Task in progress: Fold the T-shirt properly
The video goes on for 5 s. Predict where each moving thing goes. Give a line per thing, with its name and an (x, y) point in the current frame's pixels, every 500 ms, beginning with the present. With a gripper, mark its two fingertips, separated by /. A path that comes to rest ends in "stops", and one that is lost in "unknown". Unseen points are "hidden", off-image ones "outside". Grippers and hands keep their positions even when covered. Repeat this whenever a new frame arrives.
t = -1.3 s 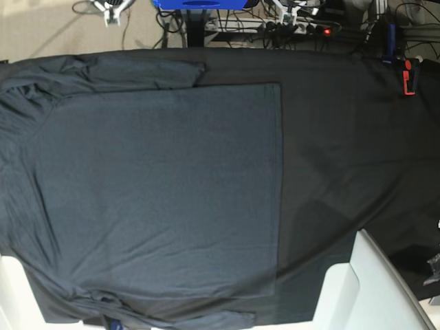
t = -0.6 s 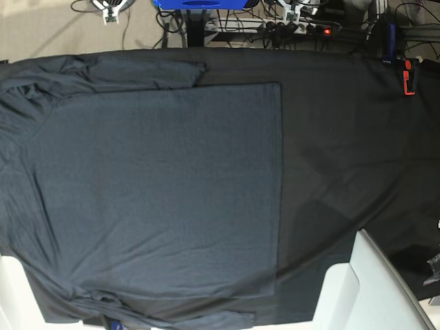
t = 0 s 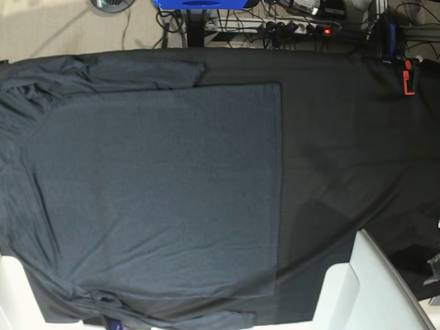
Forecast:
robot's left gripper: outside (294, 43)/(294, 43) (250, 66)/(228, 59) (219, 70)/(200, 63) (211, 85)/(192, 78) (202, 83)/(201, 82) (194, 92)/(193, 91) (196, 88)/(195, 87) (197, 88)/(196, 88) (197, 89)/(196, 88) (196, 112)/(195, 111)
robot's right gripper: outside (69, 31)/(68, 30) (76, 80)/(49, 79) (52, 90)/(26, 87) (53, 84)/(28, 80) (50, 91)/(25, 87) (8, 106)/outside (14, 100)/outside (21, 96)/(6, 82) (18, 85)/(17, 84) outside

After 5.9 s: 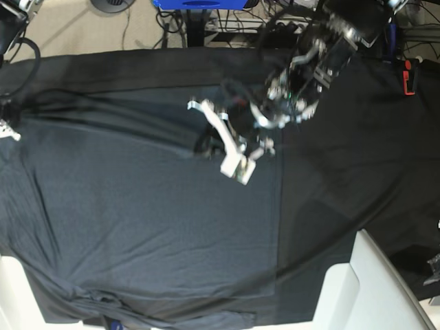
robot's left gripper: (200, 160)/(199, 159) (187, 218)/(185, 217) (180, 241)/(179, 241) (177, 248)/(176, 247) (180, 250)/(179, 250) (201, 264)/(167, 251) (265, 225)/(245, 222) (293, 112)/(272, 110) (286, 99)/(251, 94) (285, 85)/(250, 80) (286, 79)/(252, 78)
robot's right gripper: (11, 130)/(10, 129) (8, 138)/(7, 137) (7, 142)/(6, 141) (17, 153)/(16, 152) (19, 147)/(18, 146) (14, 168)/outside (4, 123)/outside (14, 121)/(6, 103) (7, 132)/(1, 114) (2, 130)/outside (4, 121)/(4, 120)

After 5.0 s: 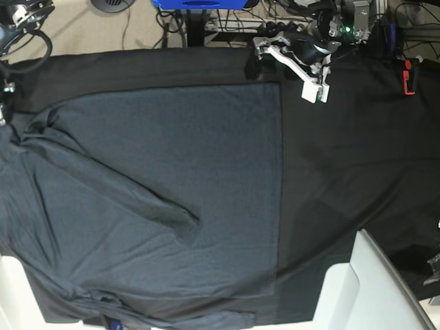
dark blue-grey long-sleeved T-shirt: (141, 197) (141, 197) (141, 197) (141, 197) (140, 197) (142, 192) (145, 180) (145, 175) (145, 183) (144, 193) (143, 198)
robot's left gripper: (286, 79)/(252, 78) (299, 79)/(268, 85) (280, 97)/(248, 103) (267, 102)/(255, 104) (260, 110)/(260, 111) (270, 99)/(269, 99) (287, 79)/(286, 79) (287, 72)/(287, 72) (286, 95)/(285, 95) (281, 116)/(280, 116) (278, 134)/(277, 134)
robot's right gripper: (4, 121)/(4, 120) (3, 120)/(3, 119) (3, 119)/(3, 119) (3, 119)/(3, 119) (1, 120)/(0, 119) outside outside outside outside outside (3, 152)/(2, 152)

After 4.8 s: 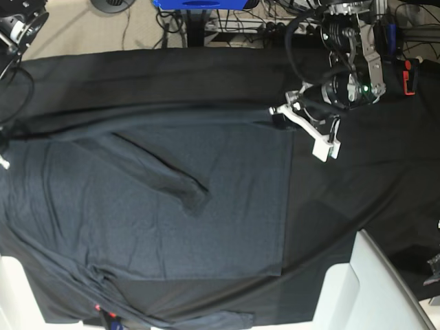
robot's left gripper: (279, 126)/(278, 127) (278, 143)/(277, 143) (268, 148)/(267, 148) (272, 152)/(272, 152) (274, 156)/(273, 157) (275, 170)/(274, 170) (319, 179)/(287, 191) (317, 116)/(316, 116) (344, 92)/(343, 92) stops
robot's right gripper: (0, 152)/(0, 152) (8, 161)/(8, 161) (8, 160)/(7, 159) (2, 159)/(1, 158) outside (5, 161)/(1, 153) outside (6, 131)/(6, 130) (87, 144)/(87, 143) (131, 137)/(131, 137) (128, 137)/(128, 138)

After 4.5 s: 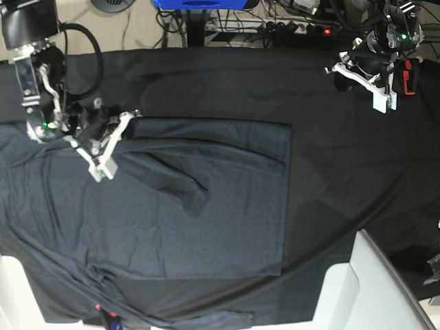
robot's left gripper: (341, 89)/(341, 89) (342, 91)/(342, 91) (342, 91)/(342, 91) (342, 91)/(342, 91) (342, 91)/(342, 91) (342, 91)/(342, 92) (353, 96)/(330, 102) (355, 91)/(336, 98) (353, 93)/(335, 99) (319, 115)/(303, 123) (303, 122)/(287, 131)
robot's right gripper: (131, 137)/(131, 137) (128, 137)/(128, 138) (123, 148)/(123, 148) (119, 158)/(119, 158) (115, 165)/(115, 165) (78, 194)/(78, 194) outside outside outside stops

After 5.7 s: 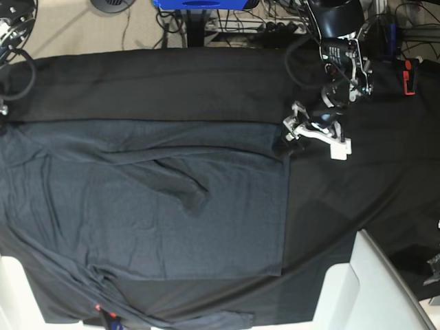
dark blue-grey long-sleeved T-shirt: (142, 204) (143, 203) (146, 193) (149, 180) (150, 171) (152, 163) (154, 156) stops
robot's left gripper: (291, 141)/(280, 150) (287, 140)/(286, 141) (291, 120)/(290, 120) (306, 113)/(305, 113) (312, 108)/(311, 108) (314, 93)/(313, 94) (318, 91)/(317, 91) (317, 82)/(316, 82) (331, 78)/(308, 83) (390, 95)/(360, 103) (386, 105)/(354, 108)
robot's right gripper: outside outside outside outside outside outside outside outside outside outside (16, 190)/(4, 183)

